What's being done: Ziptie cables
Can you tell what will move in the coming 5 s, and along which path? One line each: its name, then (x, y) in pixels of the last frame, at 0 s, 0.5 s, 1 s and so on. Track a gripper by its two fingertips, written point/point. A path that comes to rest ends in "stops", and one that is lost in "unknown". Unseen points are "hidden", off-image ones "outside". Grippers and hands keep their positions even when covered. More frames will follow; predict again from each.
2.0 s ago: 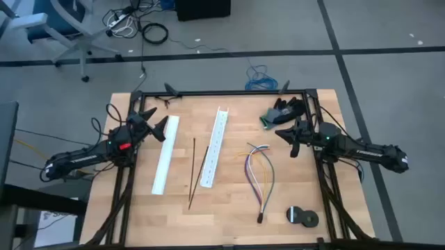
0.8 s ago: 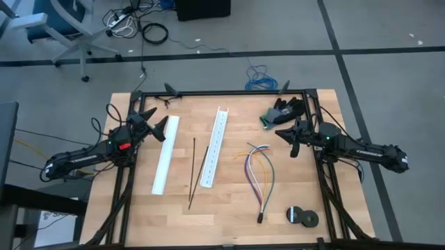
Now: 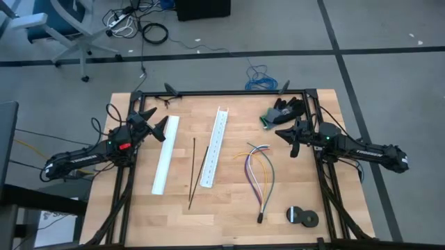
robot's right gripper: (275, 132)/(275, 132) (275, 132)/(275, 132) (275, 132)/(275, 132) (275, 132)/(275, 132) (275, 132)/(275, 132) (275, 131)/(275, 131) (266, 134)/(266, 134) (233, 144)/(233, 144) (213, 147)/(213, 147) (207, 145)/(207, 145) (207, 146)/(207, 146)

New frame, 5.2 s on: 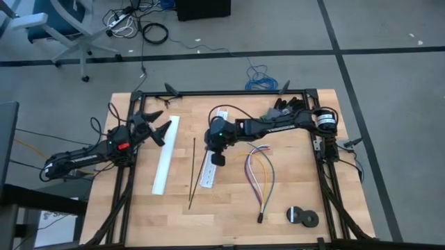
white slotted cable duct: (214, 147) (221, 141) (227, 136) (234, 130) (238, 129) (242, 128) (245, 127) (244, 128) (241, 130) stops
robot's left gripper: (164, 112)/(172, 122) (176, 127)/(178, 133) (179, 133)/(180, 134) (182, 139)/(182, 139) (185, 142)/(185, 142) (188, 145)/(188, 145) stops
robot's right gripper: (205, 151)/(205, 151) (216, 155)/(216, 155) (233, 134)/(233, 134) (219, 131)/(219, 131) (214, 148)/(214, 148) (241, 150)/(241, 150) (246, 144)/(246, 144) (244, 144)/(244, 144) (243, 141)/(244, 139) (253, 147)/(253, 146) (264, 154)/(265, 154)

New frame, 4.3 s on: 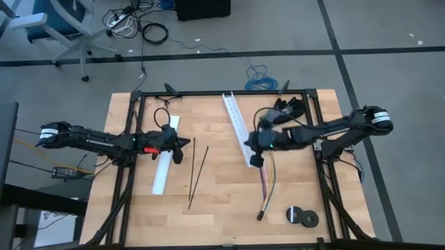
black zip tie: (192, 169) (192, 169) (192, 169) (192, 169) (192, 169) (192, 169) (188, 167) (181, 163) (188, 153) (191, 154) (191, 156)
robot's left gripper: (190, 141)/(190, 141) (191, 142)/(191, 142) (194, 140)/(195, 141) (194, 138)/(198, 140) (192, 136)/(194, 138) (194, 140)/(197, 141) (193, 140)/(195, 141) (202, 138)/(203, 138) (209, 130)/(209, 130) (198, 128)/(198, 128) (204, 135)/(204, 135)
robot's right gripper: (245, 144)/(245, 144) (262, 153)/(262, 153) (266, 154)/(266, 154) (266, 152)/(266, 152) (266, 152)/(266, 152) (266, 153)/(266, 153) (265, 153)/(265, 153) (264, 154)/(264, 154) (263, 154)/(263, 154) (251, 155)/(251, 155) (247, 153)/(247, 153)

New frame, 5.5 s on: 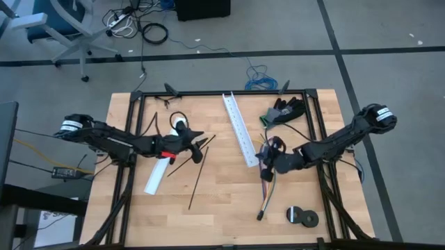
black zip tie: (191, 156) (191, 156) (192, 155) (195, 148) (193, 148) (193, 145) (206, 149) stops
robot's left gripper: (204, 132)/(208, 138) (212, 134)/(215, 139) (215, 137)/(215, 138) (220, 127)/(220, 127) (205, 129)/(205, 129) (200, 127)/(200, 127) (214, 130)/(214, 130) (217, 131)/(217, 131) (217, 131)/(217, 131) (218, 131)/(218, 133) (214, 127)/(215, 135)
robot's right gripper: (255, 155)/(255, 155) (261, 155)/(261, 155) (262, 156)/(262, 156) (262, 158)/(262, 158) (252, 158)/(252, 158) (238, 141)/(238, 140) (216, 144)/(217, 139) (214, 142)/(214, 137) (212, 139)/(212, 136) (212, 137)/(212, 137) (216, 136)/(216, 136)

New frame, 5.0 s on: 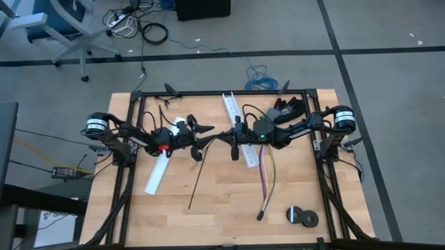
black zip tie: (203, 150) (202, 141) (202, 136) (203, 136) (204, 137) (204, 137) (205, 138) (207, 140) (206, 150) (208, 144) (208, 136)
robot's left gripper: (214, 127)/(215, 135) (214, 125)/(219, 132) (218, 121)/(222, 125) (219, 120)/(222, 123) (220, 119)/(223, 122) (221, 120)/(221, 121) (222, 123)/(222, 123) (218, 130)/(218, 130) (216, 143)/(216, 143) (216, 136)/(216, 136) (215, 131)/(215, 131)
robot's right gripper: (216, 136)/(216, 136) (221, 122)/(221, 122) (221, 120)/(221, 120) (222, 119)/(222, 119) (222, 120)/(222, 120) (222, 120)/(222, 120) (221, 123)/(221, 122) (231, 127)/(233, 124) (231, 137)/(232, 134) (218, 135)/(219, 132) (217, 130)/(217, 126)

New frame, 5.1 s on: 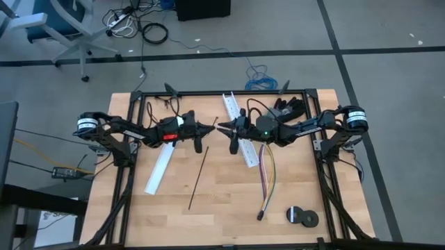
black zip tie: (207, 134) (200, 126) (202, 126) (203, 126) (205, 126) (207, 125) (205, 128) (209, 136) (210, 135) (208, 131) (200, 123)
robot's left gripper: (215, 127)/(215, 127) (207, 116)/(207, 116) (205, 116)/(205, 116) (208, 116)/(208, 116) (207, 116)/(208, 116) (207, 116)/(208, 116) (210, 124)/(211, 124) (216, 141)/(216, 141) (215, 140)/(215, 140) (214, 129)/(214, 129) (199, 115)/(199, 115)
robot's right gripper: (217, 127)/(218, 124) (211, 121)/(213, 119) (207, 116)/(209, 114) (208, 113)/(209, 112) (209, 113)/(209, 113) (208, 114)/(208, 114) (212, 121)/(212, 121) (214, 137)/(214, 134) (214, 138)/(214, 136) (213, 129)/(213, 128) (209, 122)/(209, 121)

